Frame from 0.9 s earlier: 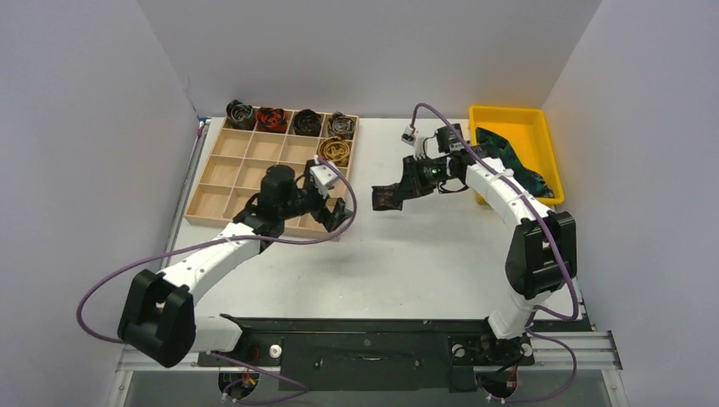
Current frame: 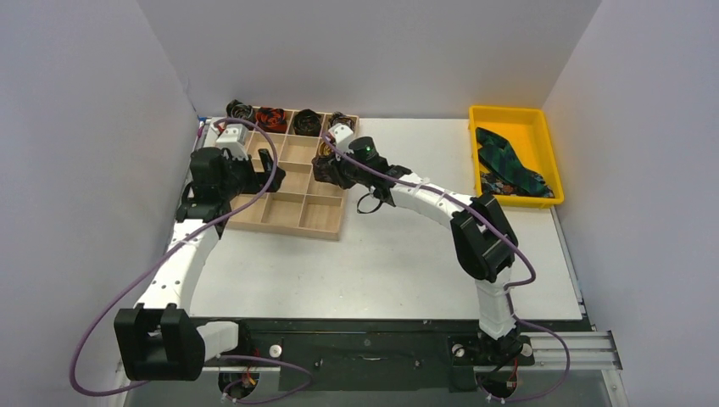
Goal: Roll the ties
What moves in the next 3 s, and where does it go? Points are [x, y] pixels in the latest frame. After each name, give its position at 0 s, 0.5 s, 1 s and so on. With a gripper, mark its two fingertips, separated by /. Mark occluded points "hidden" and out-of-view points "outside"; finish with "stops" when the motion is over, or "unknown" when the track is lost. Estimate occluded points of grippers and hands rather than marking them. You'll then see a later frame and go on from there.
robot's left gripper: [254, 172]/[284, 172] [281, 168]/[307, 165] [301, 169]/[323, 163] [330, 169]/[335, 164] [330, 179]/[335, 174] [326, 178]/[340, 171] [272, 133]/[300, 133]
robot's right gripper: [333, 174]/[335, 172] [333, 178]/[335, 176] [331, 185]/[333, 184] [331, 185]/[334, 184] [325, 193]/[341, 186] [349, 175]/[371, 164] [449, 142]/[478, 139]

